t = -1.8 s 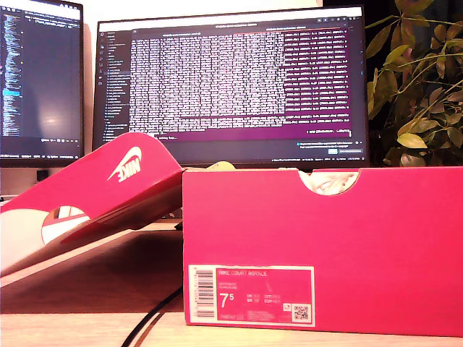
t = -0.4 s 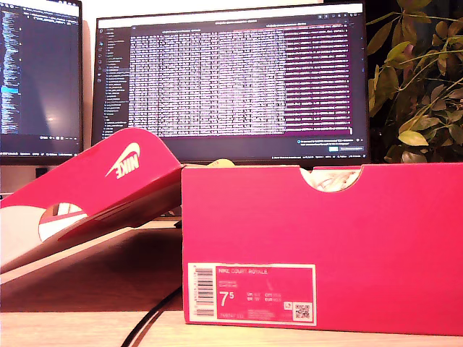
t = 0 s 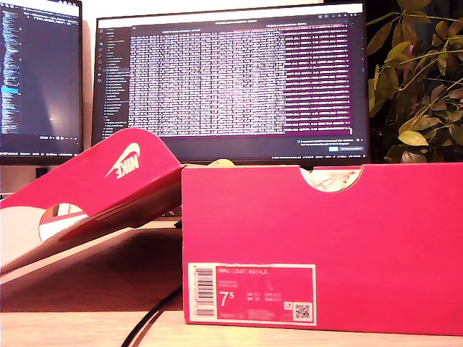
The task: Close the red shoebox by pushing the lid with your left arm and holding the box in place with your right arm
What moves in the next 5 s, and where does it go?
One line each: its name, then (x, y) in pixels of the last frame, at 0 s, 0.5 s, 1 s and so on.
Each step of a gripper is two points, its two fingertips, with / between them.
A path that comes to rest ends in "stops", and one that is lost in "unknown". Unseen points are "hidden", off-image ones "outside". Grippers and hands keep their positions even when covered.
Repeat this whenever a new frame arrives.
red Nike shoebox: (281, 237) (281, 237) (281, 237) (277, 227) (274, 217) (277, 217) (281, 218) (293, 228) (306, 238) (314, 244) (314, 244)
right gripper: outside outside (402, 192)/(427, 202) (390, 201)/(419, 211) (378, 211)/(410, 219) (375, 213)/(407, 220) (373, 213)/(405, 220) outside outside outside (370, 153)/(402, 166)

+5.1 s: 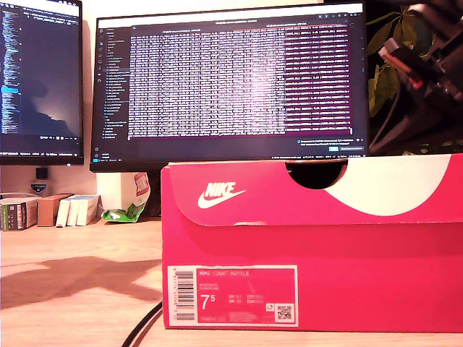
right gripper: (370, 153)/(402, 166) (378, 163)/(407, 173) outside outside outside outside outside outside outside outside outside

